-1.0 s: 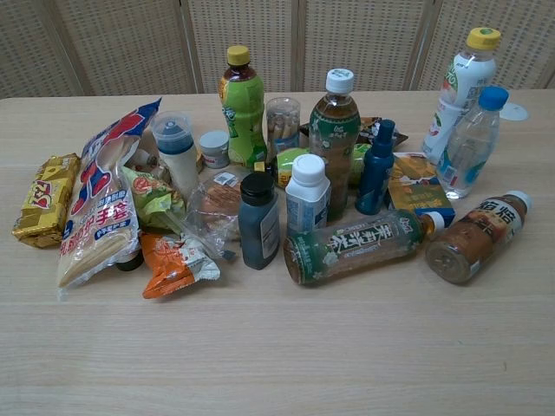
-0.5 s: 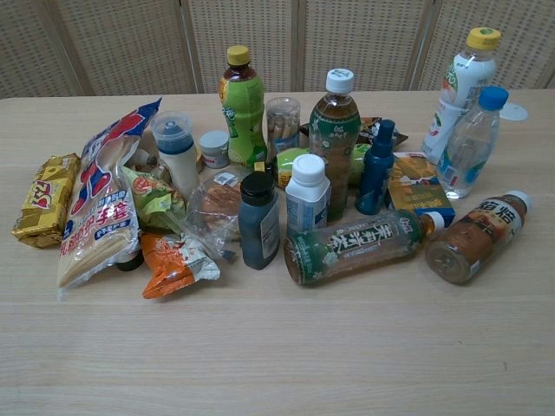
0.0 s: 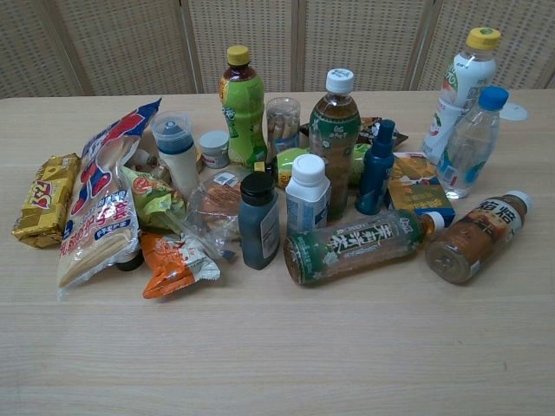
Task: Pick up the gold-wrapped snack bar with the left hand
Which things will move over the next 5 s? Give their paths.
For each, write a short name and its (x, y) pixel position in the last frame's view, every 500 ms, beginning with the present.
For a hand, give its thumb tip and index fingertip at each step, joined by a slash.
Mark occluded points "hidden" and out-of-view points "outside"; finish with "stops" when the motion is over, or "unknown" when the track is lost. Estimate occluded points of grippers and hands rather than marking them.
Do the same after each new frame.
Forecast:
gold-wrapped snack bar: (47, 200) (47, 200) (47, 200) (47, 200) (46, 200) (49, 202) (63, 208) (57, 213) (55, 214) (55, 214) (51, 218)
plastic pack of latex gloves: (102, 196) (102, 196) (102, 196) (102, 196) (102, 196) (107, 194) (128, 182) stops
light green snack packet: (154, 201) (154, 201) (154, 201) (154, 201) (154, 201) (156, 200) (169, 192) stops
left robot hand: outside (0, 210)/(15, 153) (2, 218)/(53, 164) (10, 228)/(65, 176) (0, 246)/(8, 192) (0, 269)/(11, 219) (1, 280)/(60, 233) (0, 231)/(46, 175) (0, 226)/(51, 169) (11, 238)/(79, 182) (23, 245)/(83, 196)

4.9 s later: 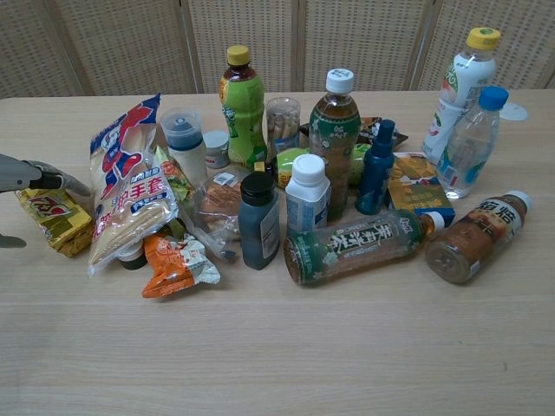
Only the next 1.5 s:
gold-wrapped snack bar: (55, 214) (35, 233) (31, 222) (9, 105)
left robot hand: (24, 244)/(88, 192) (18, 250)/(62, 212) (17, 236)/(50, 201) outside

